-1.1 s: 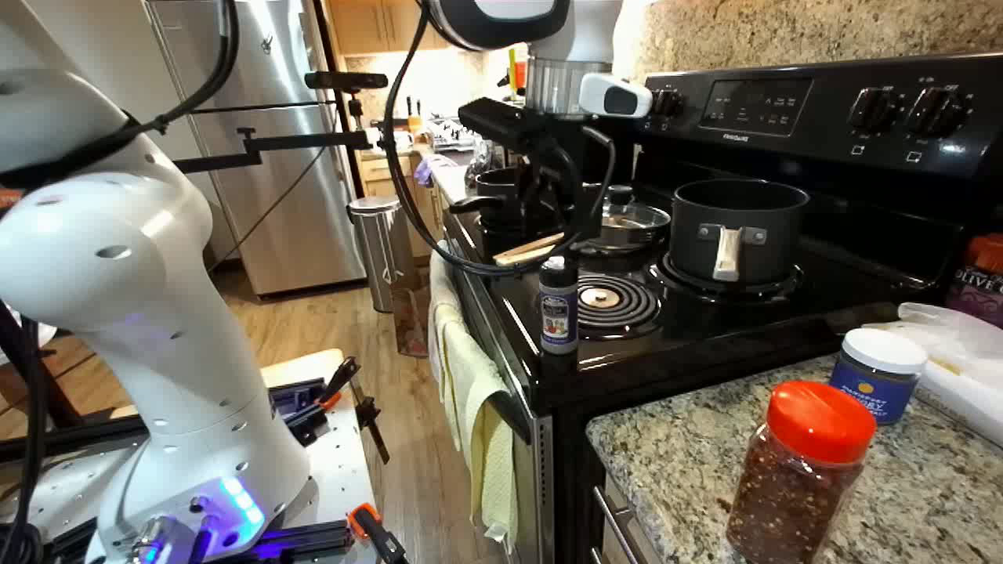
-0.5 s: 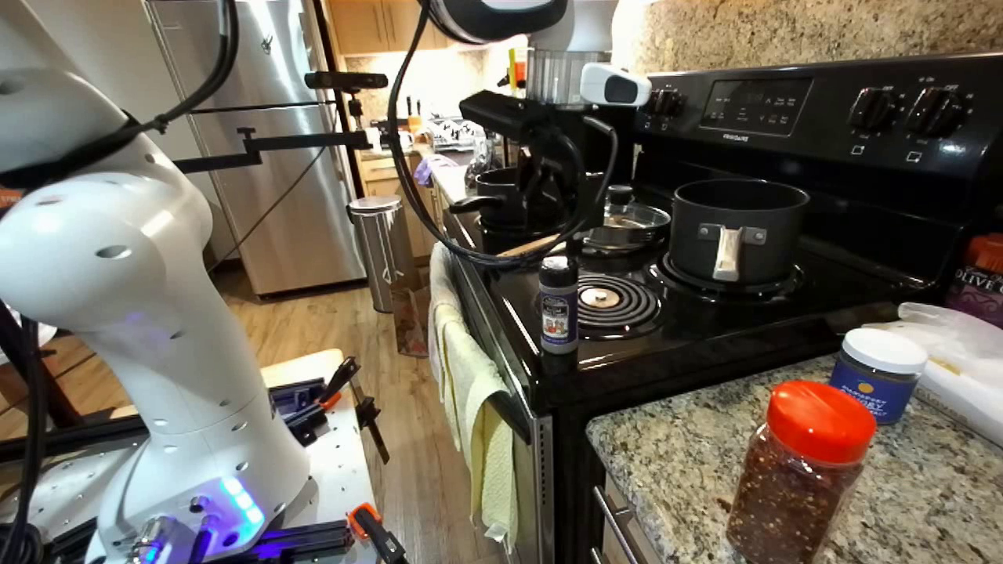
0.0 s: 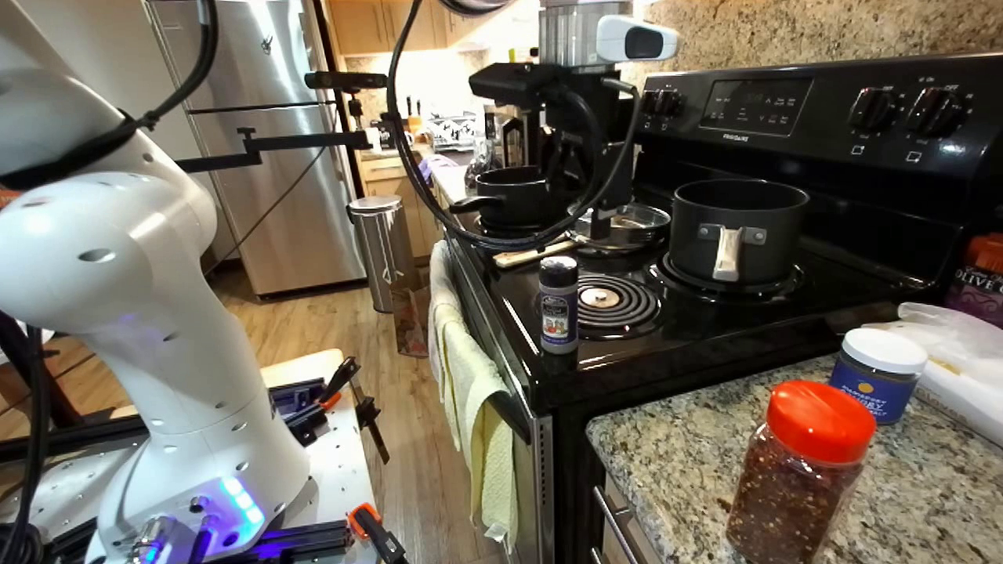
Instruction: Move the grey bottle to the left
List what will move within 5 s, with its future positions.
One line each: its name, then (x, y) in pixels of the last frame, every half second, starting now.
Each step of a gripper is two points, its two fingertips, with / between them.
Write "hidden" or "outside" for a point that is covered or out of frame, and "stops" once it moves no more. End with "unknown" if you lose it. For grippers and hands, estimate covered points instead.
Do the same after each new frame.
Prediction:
grey spice bottle with black cap: (558, 306) (558, 306) (558, 306) (558, 306) (560, 299) (558, 280) (552, 252) (546, 224) (545, 216) (552, 208) (556, 205)
gripper: (598, 238)/(560, 215) (598, 251)/(565, 225) (574, 282)/(548, 250) (559, 291)/(546, 270) (558, 290)/(546, 272) (564, 252)/(548, 239) (557, 214)/(539, 207) (546, 201)/(527, 197) (549, 199)/(530, 196) (556, 192)/(536, 190) (562, 191)/(542, 188)

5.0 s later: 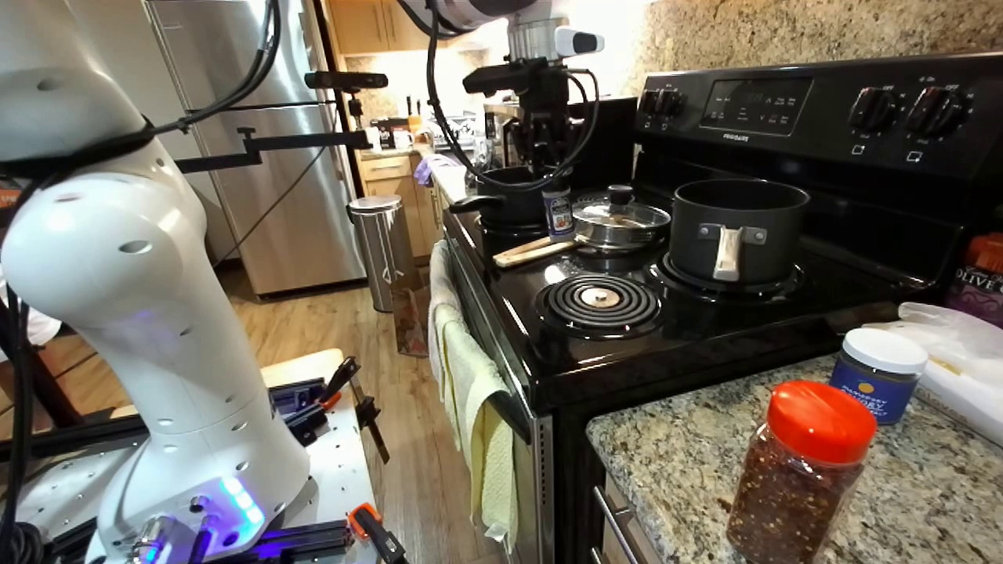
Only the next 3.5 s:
grey spice bottle with black cap: (556, 205) (568, 216) (579, 226) stops
gripper: (562, 191)/(542, 188) (574, 205)/(553, 203) (585, 209)/(564, 207) (595, 208)/(563, 206) (602, 197)/(561, 195) (616, 154)/(572, 157) (616, 151)/(571, 153) (587, 160)/(546, 159)

